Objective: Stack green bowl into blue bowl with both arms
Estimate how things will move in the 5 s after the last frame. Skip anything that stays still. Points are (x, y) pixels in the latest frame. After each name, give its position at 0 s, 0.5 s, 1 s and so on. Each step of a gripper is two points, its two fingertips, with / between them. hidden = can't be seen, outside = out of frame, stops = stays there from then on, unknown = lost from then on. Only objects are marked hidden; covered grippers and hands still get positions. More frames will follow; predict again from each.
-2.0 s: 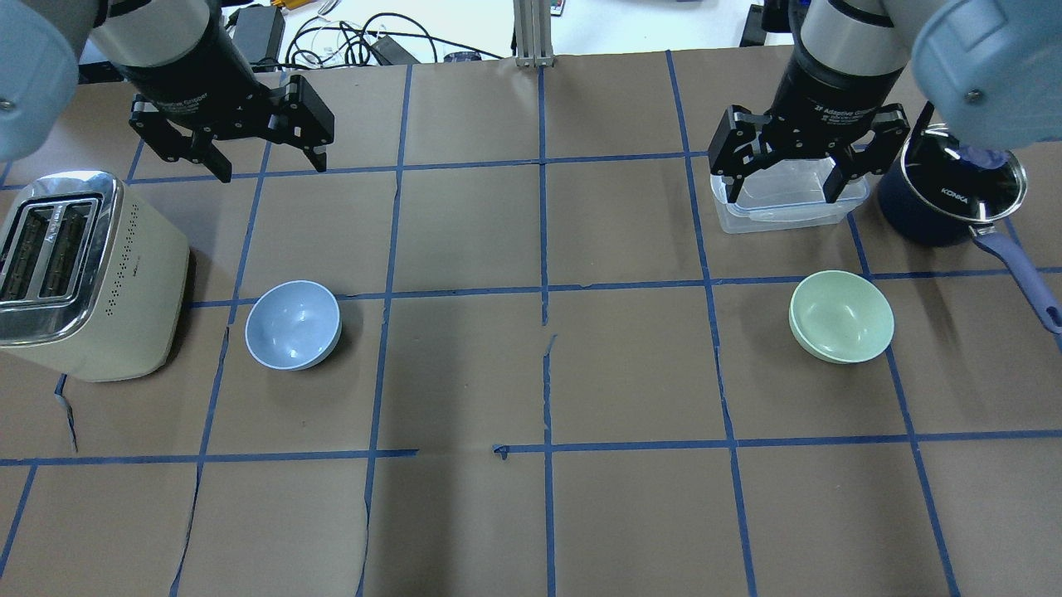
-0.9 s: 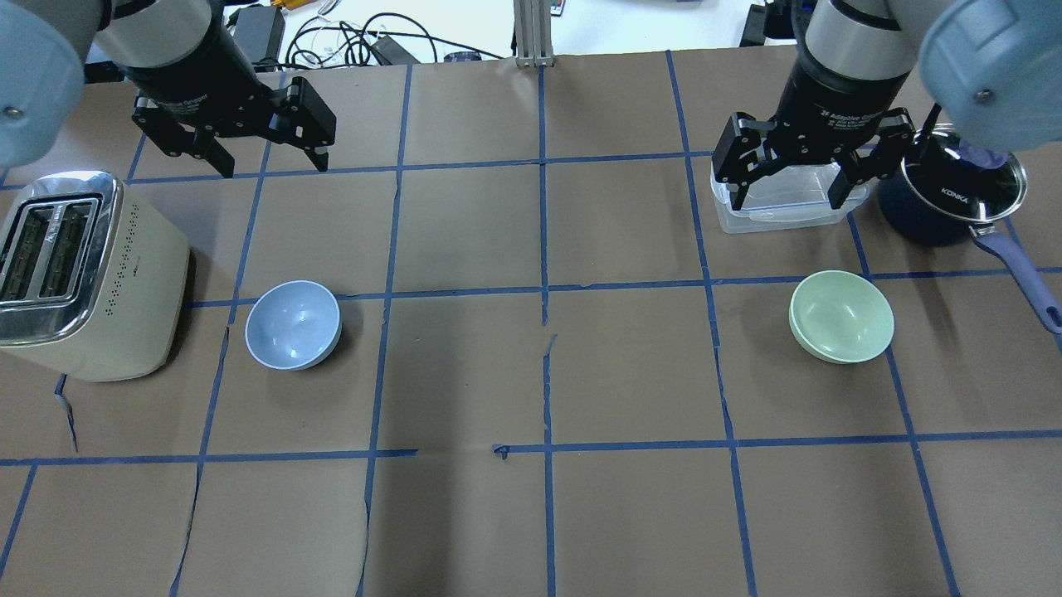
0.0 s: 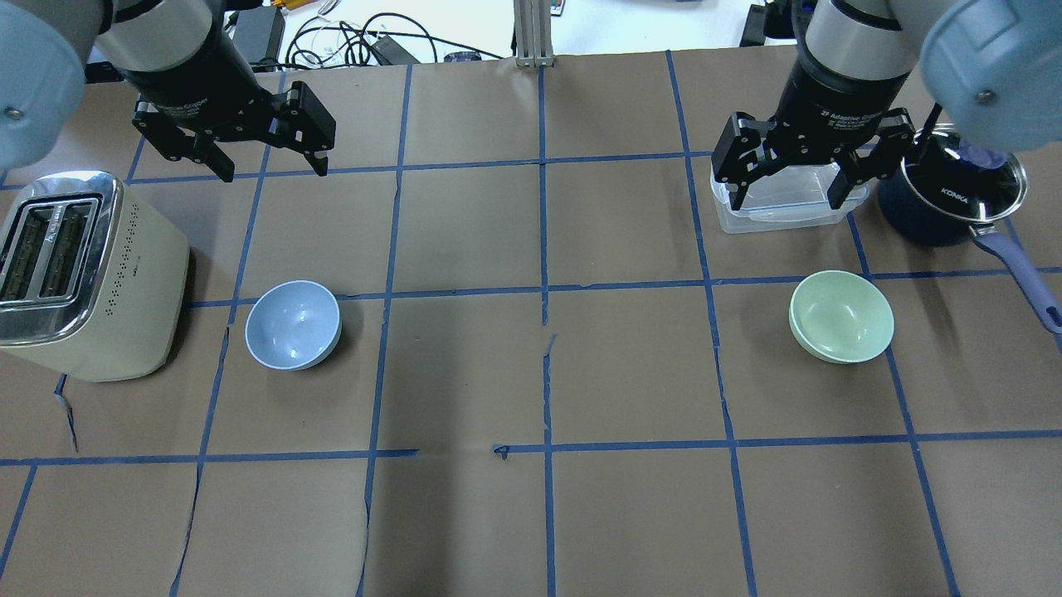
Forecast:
blue bowl: (294, 325) (294, 325) (294, 325) (294, 325) (294, 325) (294, 325) (294, 325) (295, 325) (331, 322) (432, 316) (518, 335)
robot's left gripper: (229, 178)/(317, 172) (227, 180)/(315, 174) (229, 204)/(316, 197) (225, 212)/(311, 208) (191, 237)/(270, 234) (194, 298)/(259, 295) (217, 330)/(272, 327) (254, 340)/(274, 339) (293, 329)/(296, 329) (393, 329)/(396, 329) (478, 351)/(481, 351)
robot's right gripper: (736, 202)/(826, 202) (735, 203)/(825, 202) (735, 203)/(825, 203) (736, 204)/(825, 204) (737, 204)/(827, 203) (753, 212)/(842, 213) (782, 221)/(862, 229) (762, 262)/(830, 268) (764, 290)/(828, 294) (766, 295)/(824, 300) (790, 298)/(801, 299)

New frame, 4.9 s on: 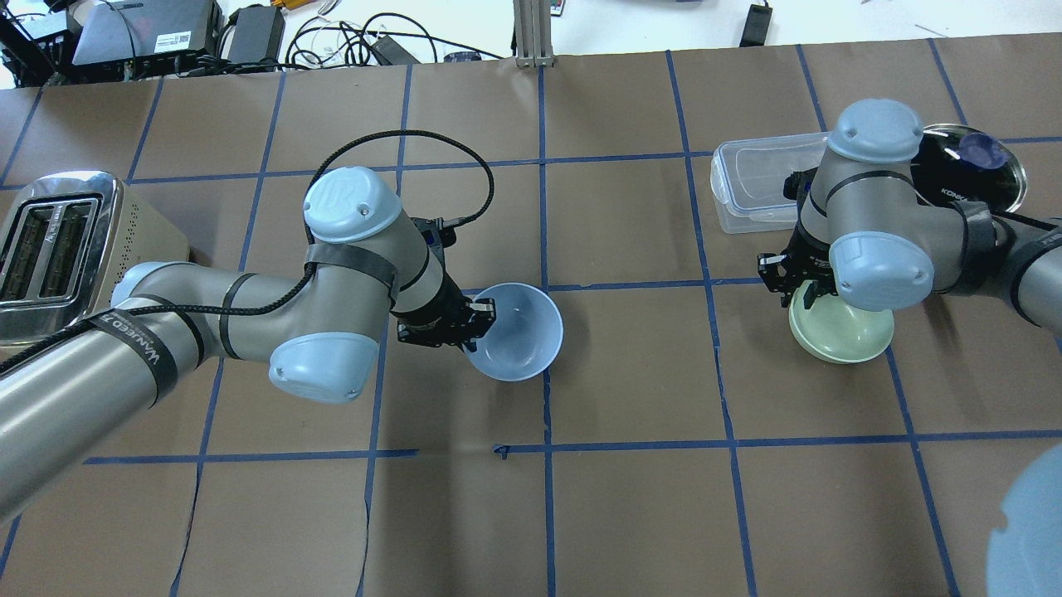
blue bowl: (513, 332) (543, 352) (546, 361) stops
green bowl: (841, 317) (856, 284) (860, 254) (805, 235) (689, 260) (601, 304) (564, 332) (549, 349) (546, 353) stops
robot's left gripper: (470, 347)/(473, 346) (504, 368)/(507, 367) (500, 362)/(520, 357) (426, 274)/(492, 262) (280, 217)/(359, 222) (250, 199)/(336, 203) (243, 185)/(329, 189) (242, 186)/(328, 190) (241, 182)/(328, 181) (233, 191)/(321, 188) (233, 194)/(320, 190)
robot's right gripper: (783, 299)/(806, 300) (801, 281)/(804, 281) (803, 252)/(806, 252) (757, 235)/(760, 236) (635, 245)/(638, 245) (547, 297)/(550, 297) (511, 325)/(513, 326) (499, 337)/(504, 338) (488, 314)/(525, 323) (546, 217)/(615, 227) (668, 183)/(745, 184)

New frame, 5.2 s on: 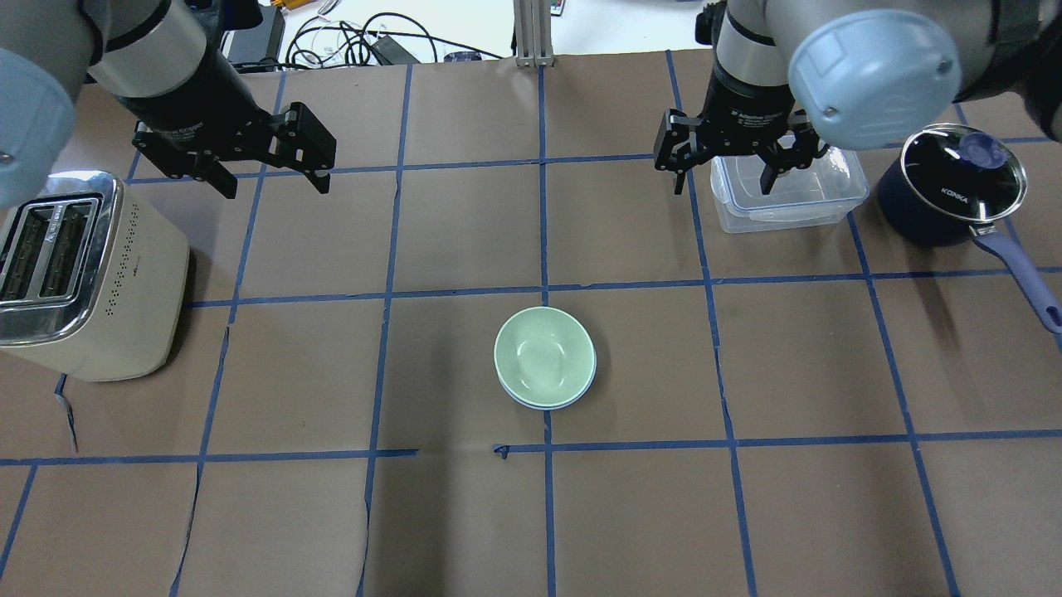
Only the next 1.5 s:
robot's right gripper: (691, 203)/(772, 202) (712, 246)/(798, 246) (726, 253)/(814, 254) (743, 244)/(835, 246)

